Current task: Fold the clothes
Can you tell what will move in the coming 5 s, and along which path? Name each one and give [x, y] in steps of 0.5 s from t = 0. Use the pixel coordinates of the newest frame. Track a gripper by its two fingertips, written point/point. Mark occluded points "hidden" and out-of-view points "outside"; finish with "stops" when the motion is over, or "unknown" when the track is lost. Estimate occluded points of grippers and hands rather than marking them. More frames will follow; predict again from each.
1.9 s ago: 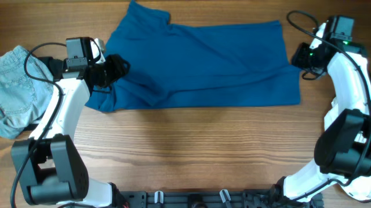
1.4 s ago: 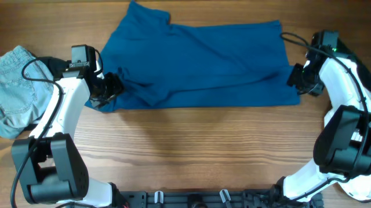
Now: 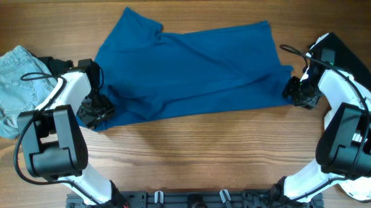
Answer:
blue polo shirt: [185, 73] [185, 75] [195, 83] [195, 83] [195, 83] [195, 83] [195, 83] [195, 85] [195, 86] [195, 86] [193, 97]
robot's left gripper: [95, 128]/[107, 121] [96, 129]/[105, 124] [94, 130]/[104, 125] [91, 51]/[118, 40] [119, 29]/[140, 23] [129, 27]/[145, 23] [143, 29]/[143, 29] [139, 41]/[139, 41] [142, 47]/[142, 46] [140, 50]/[140, 50] [125, 56]/[125, 56]
robot's right gripper: [284, 96]/[298, 103] [290, 104]/[290, 104] [300, 117]/[303, 119] [290, 77]/[308, 84] [286, 79]/[304, 85] [286, 80]/[303, 86] [288, 73]/[305, 79] [274, 49]/[292, 54] [275, 35]/[293, 41] [279, 45]/[280, 45] [292, 64]/[293, 64]

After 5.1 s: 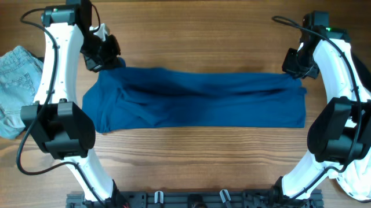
blue polo shirt: [193, 99] [192, 106] [192, 106] [191, 106] [188, 107] [185, 107] [181, 105] [165, 106] [161, 106] stops
robot's left gripper: [121, 66]/[121, 66] [114, 89]/[116, 88] [108, 93]/[121, 88] [109, 81]/[122, 76] [101, 102]/[115, 95] [91, 106]/[109, 94] [77, 99]/[101, 81] [78, 101]/[101, 83] [78, 104]/[102, 86] [93, 109]/[116, 94] [109, 116]/[125, 105]
robot's right gripper: [293, 73]/[294, 73] [296, 88]/[305, 90] [287, 94]/[307, 100] [276, 103]/[299, 110] [279, 103]/[303, 110] [283, 103]/[286, 105] [288, 85]/[289, 86] [213, 92]/[218, 91] [204, 94]/[220, 90] [183, 97]/[193, 92] [158, 112]/[164, 108]

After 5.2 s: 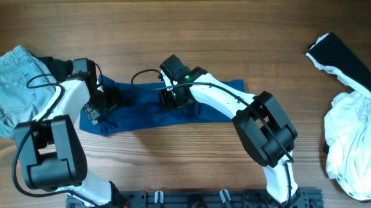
blue polo shirt: [161, 105] [170, 100] [174, 100] [160, 99] [151, 97] [174, 96] [179, 95] [179, 94] [179, 93] [180, 94] [187, 99]
robot's left gripper: [105, 118]/[124, 104] [90, 89]/[112, 75] [129, 98]/[134, 96] [93, 88]/[93, 88] [142, 79]/[143, 79] [176, 78]/[181, 77] [180, 78]/[185, 77] [123, 75]/[132, 70] [131, 96]/[139, 90] stops
robot's right gripper: [163, 107]/[172, 104] [171, 85]/[192, 78] [180, 87]/[202, 80] [231, 72]/[254, 73] [242, 76]/[266, 76] [239, 88]/[261, 88] [232, 93]/[248, 93] [197, 87]/[213, 85] [161, 106]/[176, 95] [194, 103]/[194, 103] [220, 96]/[231, 98]

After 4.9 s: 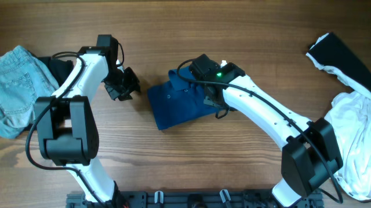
blue polo shirt: [187, 99] [187, 99] [190, 96] [198, 94] [206, 93] [212, 91] [216, 90] [218, 88] [218, 89] [213, 90] [212, 90]
robot's left gripper: [133, 97]/[140, 92] [133, 97]/[140, 92] [133, 97]/[140, 92] [133, 98]/[140, 92] [133, 98]/[140, 92] [133, 98]/[140, 92] [137, 72]/[146, 66] [183, 52]/[192, 52] [182, 88]/[190, 87] [169, 107]/[180, 105] [173, 61]/[194, 60]
robot's right gripper: [220, 100]/[231, 102] [197, 78]/[218, 70] [222, 79]/[222, 79] [238, 78]/[250, 82] [213, 57]/[228, 58] [235, 76]/[235, 76] [248, 78]/[260, 82] [232, 89]/[244, 92] [228, 96]/[238, 99] [231, 71]/[247, 72] [235, 74]/[254, 75]

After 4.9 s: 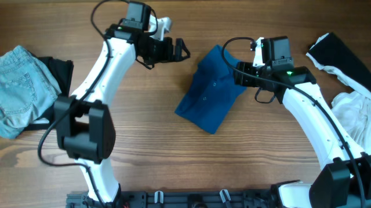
blue polo shirt: [212, 90] [212, 90] [179, 68] [70, 73] [27, 84] stops
robot's left gripper: [167, 58]/[189, 55] [205, 78]/[220, 79] [169, 54]/[169, 53] [23, 44]/[23, 43] outside [7, 46]/[7, 46] outside outside [111, 51]/[134, 41] [123, 81]/[152, 78] [102, 117]/[136, 123]
robot's right gripper: [235, 73]/[254, 74] [235, 80]/[255, 81] [238, 83]/[257, 85] [239, 85]/[258, 86] [239, 85]/[258, 86] [239, 86]/[258, 87] [240, 90]/[259, 91] [235, 85]/[263, 87] [232, 55]/[260, 56] [250, 80]/[282, 80] [268, 118]/[302, 118]

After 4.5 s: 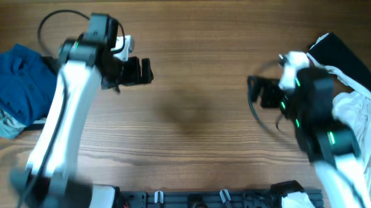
robot's left gripper: [123, 81]/[152, 78] [102, 117]/[136, 123] [100, 128]/[134, 133] [100, 128]/[134, 133] [100, 128]/[134, 133] [100, 128]/[134, 133] [100, 128]/[134, 133] [100, 128]/[134, 133] [100, 129]/[134, 134] [82, 136]/[117, 133] [91, 110]/[122, 109]
robot's right gripper: [250, 80]/[282, 80] [268, 118]/[302, 118] [271, 124]/[305, 124] [268, 104]/[303, 100] [255, 110]/[286, 103] stops

